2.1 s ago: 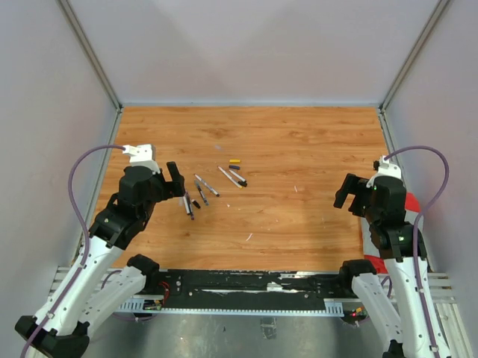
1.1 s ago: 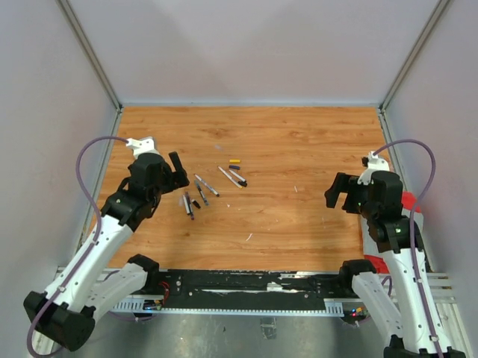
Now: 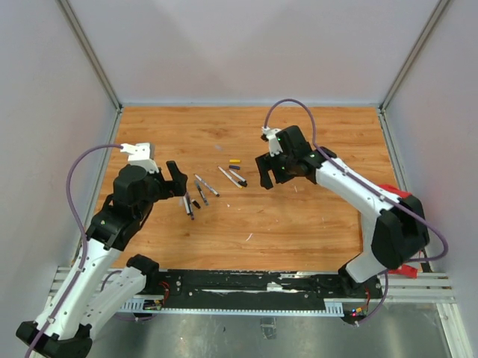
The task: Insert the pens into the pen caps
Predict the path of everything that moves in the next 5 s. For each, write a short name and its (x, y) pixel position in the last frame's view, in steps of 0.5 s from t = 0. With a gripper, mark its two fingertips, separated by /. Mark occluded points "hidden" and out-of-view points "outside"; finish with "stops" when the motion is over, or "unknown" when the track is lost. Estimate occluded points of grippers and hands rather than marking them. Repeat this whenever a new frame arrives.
white pen with yellow end: (230, 177) (230, 177) (230, 177) (230, 177) (230, 177) (230, 177) (230, 178) (228, 179) (229, 182) (234, 186) (238, 187)
robot's left gripper: (159, 177)/(185, 175) (159, 178)/(186, 177) (159, 178)/(186, 177) (159, 178)/(186, 177) (159, 178)/(186, 177) (159, 179)/(186, 177) (160, 179)/(186, 177) (157, 178)/(184, 176) (152, 178)/(179, 174) (164, 173)/(190, 171) (196, 189)/(217, 192)
robot's right gripper: (262, 184)/(279, 175) (234, 176)/(246, 168) (228, 171)/(236, 165) (224, 176)/(228, 172) (226, 179)/(230, 175) (226, 181)/(231, 177) (226, 182)/(231, 178) (227, 182)/(228, 181) (229, 186)/(230, 184) (238, 186)/(239, 185) (249, 196)/(251, 195)

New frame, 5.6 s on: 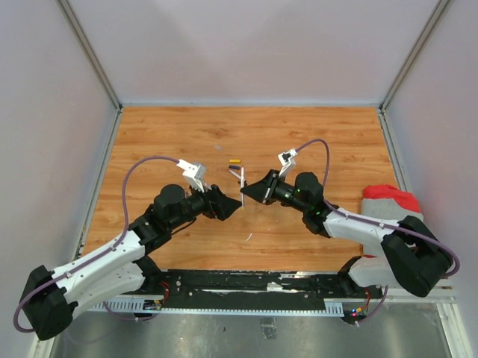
white pen with yellow end: (243, 188) (237, 188) (232, 189) (228, 190) (228, 191) (228, 193) (229, 195) (229, 198) (222, 198) (206, 187) (187, 172)
robot's left gripper: (226, 197)/(241, 202) (233, 198)/(243, 202) (236, 199)/(237, 199) (234, 201)/(235, 201) (234, 203)/(236, 204) (230, 203)/(235, 205) (229, 202)/(235, 204) (233, 203)/(234, 203) (225, 204)/(227, 204) (215, 197)/(217, 197) (190, 176)/(193, 176)
robot's right gripper: (241, 190)/(242, 190) (233, 188)/(233, 188) (229, 191)/(229, 191) (233, 182)/(238, 181) (223, 186)/(226, 185) (224, 188)/(225, 187) (225, 189)/(226, 189) (224, 191)/(225, 191) (229, 190)/(235, 188) (255, 177)/(274, 175) (256, 169)/(278, 167)

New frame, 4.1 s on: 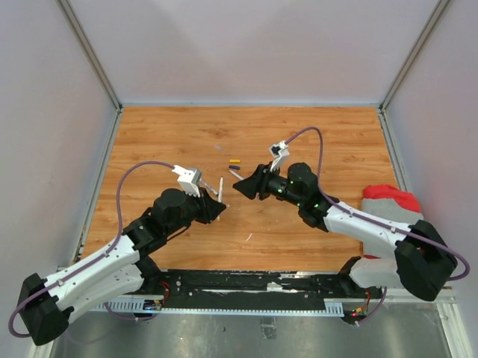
white pen with yellow end: (220, 198) (202, 184) (185, 173) (169, 177) stops
robot's left gripper: (223, 205)/(225, 205) (213, 193)/(216, 193) (188, 178)/(191, 178) (173, 181)/(175, 181) stops
robot's right gripper: (234, 185)/(241, 182) (259, 177)/(279, 176) (253, 167)/(275, 164) (228, 165)/(250, 162) (226, 160)/(247, 158) (226, 160)/(246, 159) (227, 161)/(245, 159) (228, 161)/(241, 160) (231, 161)/(240, 160) (233, 160)/(242, 159) (259, 167)/(269, 165)

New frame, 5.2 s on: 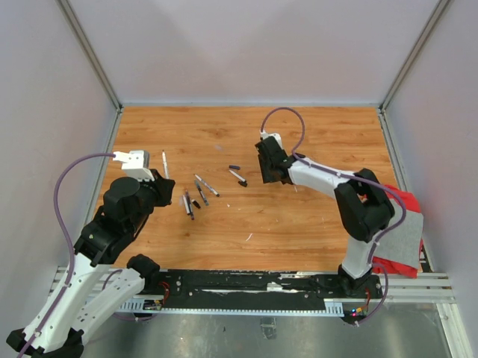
robot's right gripper: (268, 177)/(278, 175) (258, 207)/(266, 201) (253, 224)/(262, 211) (251, 212)/(267, 202) (247, 206)/(266, 199) (254, 221)/(262, 201) (256, 220)/(258, 204) (259, 223)/(260, 211) (260, 223)/(261, 215) (260, 221)/(260, 219) (258, 229)/(262, 218)

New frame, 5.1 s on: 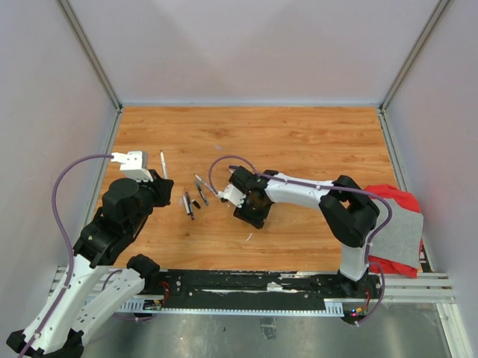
white pen with yellow end: (166, 177) (166, 177) (167, 177) (164, 176) (172, 175) (182, 174) (193, 176) (213, 185) (237, 200) (240, 202) (243, 204)
yellow pen cap: hidden (259, 219) (259, 219) hidden hidden hidden (267, 193) (267, 186) (267, 180) (262, 175) (257, 171)
robot's left gripper: (169, 180)/(172, 180) (169, 180)/(172, 180) (170, 180)/(172, 180) (168, 179)/(170, 179) (176, 179)/(179, 179) (185, 176)/(187, 176) (192, 178)/(194, 179) (218, 192)/(220, 192) (239, 207)/(241, 208) (246, 210)/(248, 212) (246, 212)/(248, 213)
robot's right gripper: (257, 228)/(261, 217) (251, 221)/(254, 213) (254, 219)/(257, 212) (255, 219)/(256, 216) (263, 225)/(264, 222) (264, 209)/(266, 207) (264, 194)/(265, 193) (267, 185)/(268, 184) (266, 178)/(268, 177) (259, 168)/(260, 168) (257, 167)/(257, 166)

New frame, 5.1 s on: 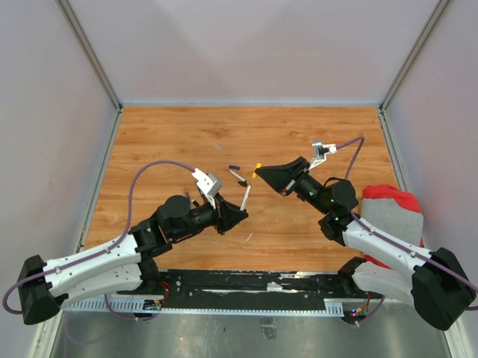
yellow pen cap: (256, 170) (254, 173) (253, 176) (251, 178) (250, 182) (247, 186) (245, 185) (241, 182) (241, 183) stops
robot's right gripper: (256, 169)/(257, 168) (253, 174)/(254, 173) (252, 176)/(252, 175) (251, 178)/(251, 177) (250, 181)/(250, 180) (247, 184)/(248, 183) (245, 195)/(247, 191) (260, 192)/(270, 182) (264, 176)/(280, 165) (249, 179)/(264, 170) (240, 180)/(250, 174)

